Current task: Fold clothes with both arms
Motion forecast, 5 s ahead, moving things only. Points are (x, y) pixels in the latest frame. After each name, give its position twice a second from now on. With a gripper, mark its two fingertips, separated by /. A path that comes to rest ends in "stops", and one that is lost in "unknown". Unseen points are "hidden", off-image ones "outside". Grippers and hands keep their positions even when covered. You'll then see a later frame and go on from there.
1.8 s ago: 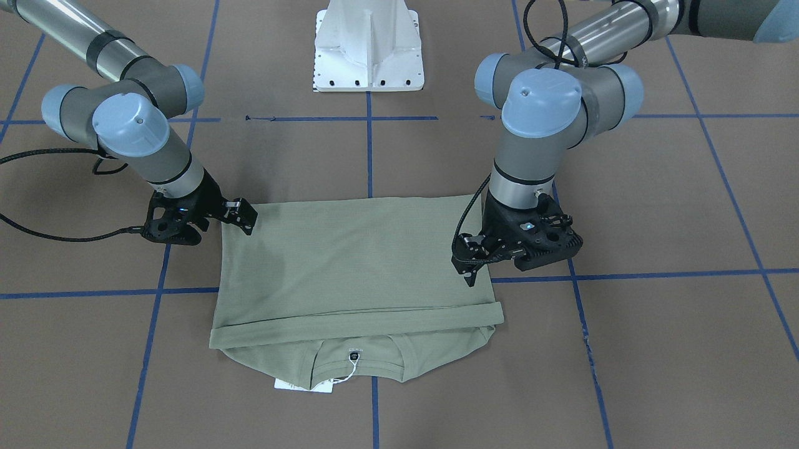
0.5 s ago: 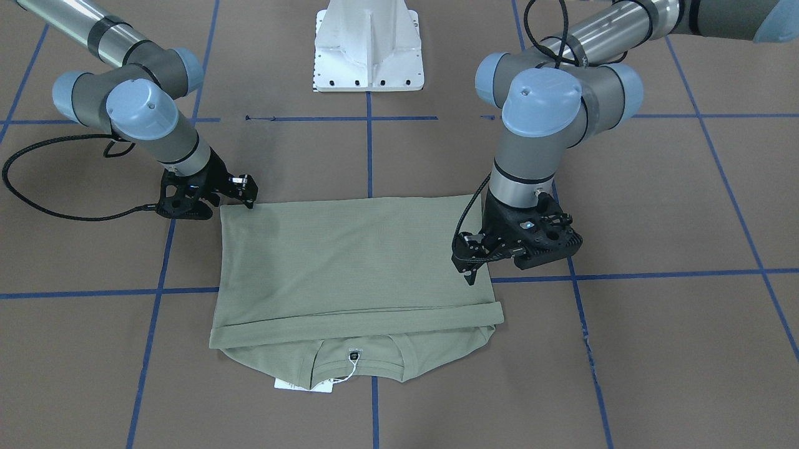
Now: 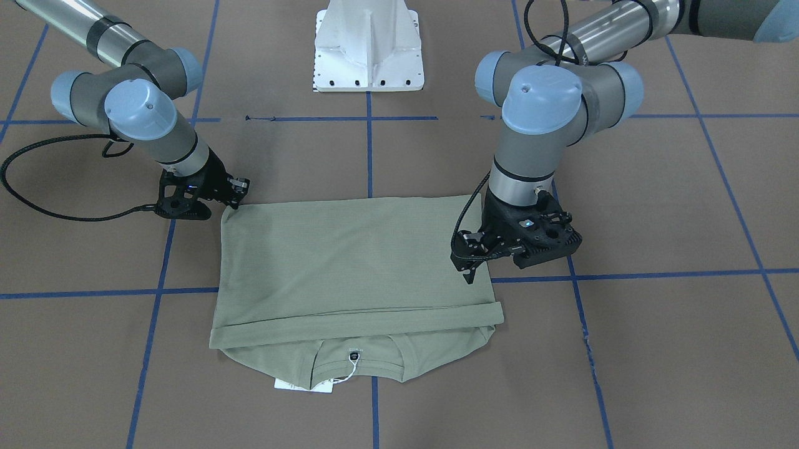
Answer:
green folded shirt with tag: (355, 286) (328, 258) (302, 231) (284, 206) (275, 183) (266, 162) (266, 162) (266, 162) (266, 162) (266, 162) (289, 188)
robot's left gripper: (516, 267)/(469, 280) (514, 265)/(466, 277) (510, 258)/(462, 271) (511, 249)/(463, 261) (489, 227)/(441, 236) (435, 173)/(394, 179) (410, 149)/(376, 160) (408, 163)/(378, 174) (405, 169)/(381, 178) (394, 176)/(393, 176) (418, 210)/(417, 211)
robot's right gripper: (237, 206)/(234, 206) (230, 199)/(229, 199) (214, 143)/(213, 143) (219, 55)/(218, 55) (245, 22)/(233, 23) (262, 58)/(226, 63) (241, 85)/(205, 90) (235, 94)/(200, 98) (233, 97)/(197, 101) stops

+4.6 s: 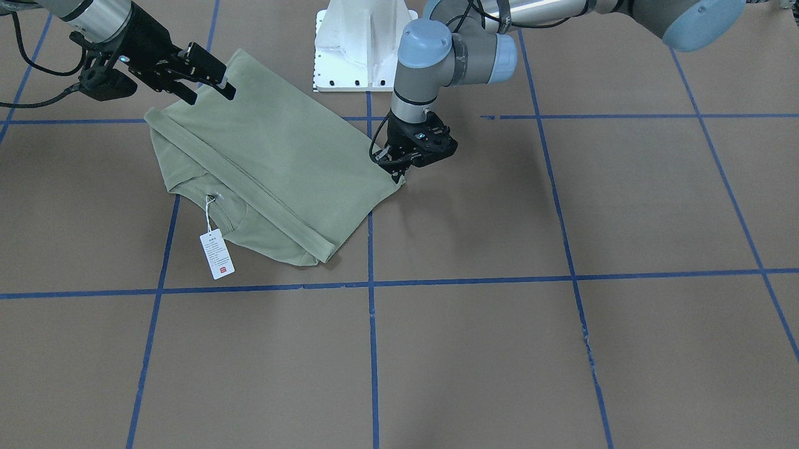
green folded shirt with tag: (266, 163) (297, 197) (329, 231) (344, 251) (346, 259) (348, 266) stops
robot's left gripper: (397, 181)/(396, 181) (430, 227)/(429, 228) (454, 303)/(453, 303) (434, 360)/(433, 360) (425, 378)/(417, 379) (460, 377)/(412, 380) (496, 337)/(446, 337) (513, 272)/(460, 271) (510, 240)/(456, 238) (505, 237)/(451, 235) (503, 237)/(450, 235)
robot's right gripper: (233, 97)/(197, 102) (230, 103)/(194, 109) (230, 117)/(194, 122) (231, 122)/(195, 126) (234, 122)/(198, 126) (242, 139)/(203, 145) (287, 153)/(242, 158) (322, 169)/(278, 176) (321, 169)/(280, 177) (314, 168)/(273, 176) (309, 168)/(269, 176)

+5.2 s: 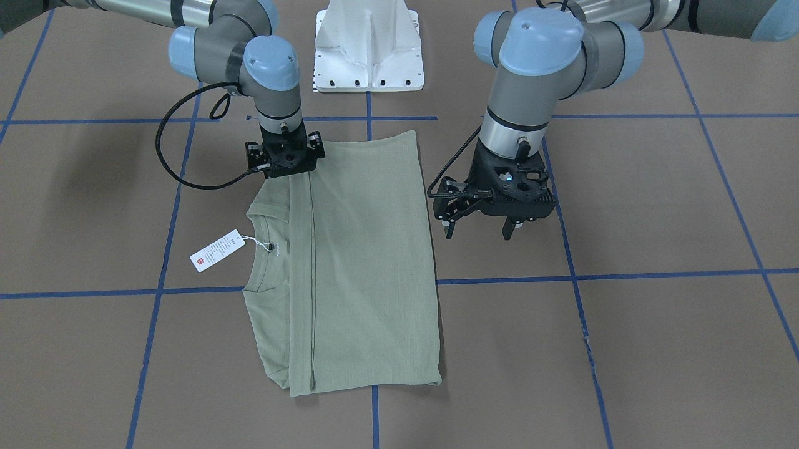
robot's left gripper: (502, 237)/(450, 236) (501, 237)/(448, 235) (499, 236)/(447, 234) (495, 234)/(443, 233) (487, 230)/(436, 229) stops
robot's right gripper: (309, 169)/(268, 176) (306, 170)/(266, 177) (301, 172)/(260, 178) (292, 173)/(251, 179) (277, 170)/(235, 175) (267, 171)/(224, 176) (291, 182)/(247, 190) (308, 213)/(264, 222) (303, 222)/(260, 231) (300, 224)/(257, 233) (285, 232)/(241, 241)

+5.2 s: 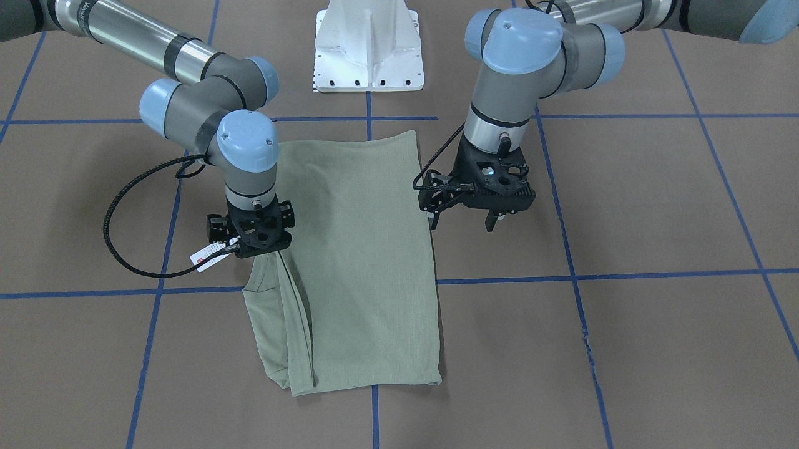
robot's left gripper: (485, 229)/(434, 227) (484, 229)/(433, 226) (483, 226)/(432, 222) (482, 219)/(429, 214) stops
robot's right gripper: (275, 236)/(230, 246) (254, 246)/(207, 257) (293, 275)/(245, 288) (302, 311)/(255, 325) (291, 322)/(243, 337) (272, 331)/(222, 347) (262, 339)/(210, 357) (292, 342)/(240, 362) (301, 356)/(251, 377) (285, 363)/(234, 383) (267, 373)/(215, 392)

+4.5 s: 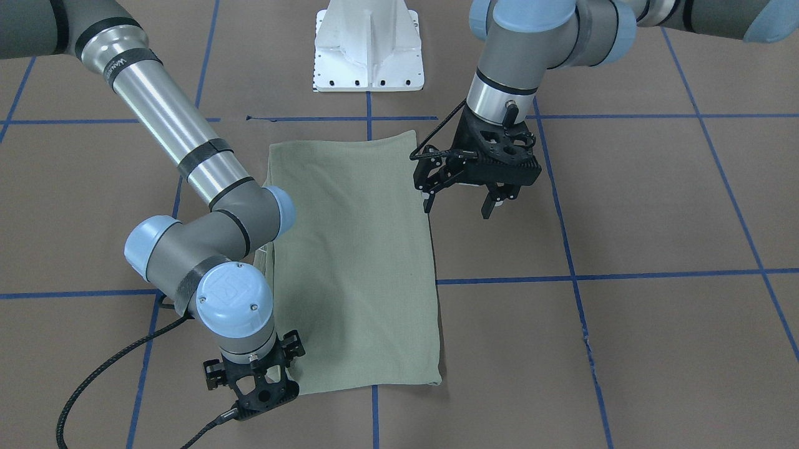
robot's left gripper: (481, 217)/(428, 211) (482, 217)/(429, 211) (474, 191)/(424, 187) (440, 151)/(400, 151) (424, 126)/(388, 129) (423, 126)/(390, 132) (424, 138)/(394, 145) (418, 141)/(396, 146) (413, 145)/(400, 148) (402, 144)/(401, 144) (393, 138)/(392, 138)
robot's right gripper: (285, 363)/(234, 383) (267, 373)/(215, 392) (271, 331)/(216, 350) (247, 246)/(195, 257) (244, 186)/(195, 193) (247, 179)/(199, 186) (250, 179)/(202, 184) (249, 180)/(202, 185) (248, 180)/(201, 185) (251, 177)/(204, 182) (283, 161)/(240, 159)

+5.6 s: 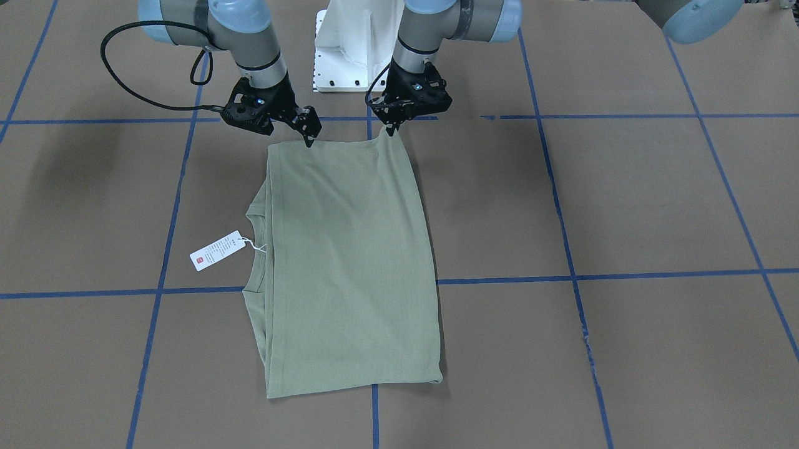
green folded shirt with tag: (345, 266) (345, 266) (345, 266) (345, 266) (345, 266) (346, 258) (349, 246) (352, 234) (357, 205) (363, 173) (363, 198)
robot's left gripper: (391, 134)/(390, 134) (391, 133)/(390, 134) (391, 133)/(390, 134) (391, 133)/(390, 134) (392, 134)/(391, 134) (392, 135)/(391, 135) (392, 132)/(391, 132) (402, 104)/(401, 104) (413, 57)/(412, 57) (418, 61)/(417, 62) (430, 115)/(429, 115)
robot's right gripper: (309, 145)/(272, 135) (304, 147)/(273, 131) (302, 152)/(271, 135) (303, 156)/(272, 139) (302, 155)/(279, 142) (295, 150)/(291, 148) (301, 144)/(300, 143) (302, 122)/(301, 122) (310, 67)/(309, 66) (310, 71)/(309, 71) (306, 122)/(305, 121)

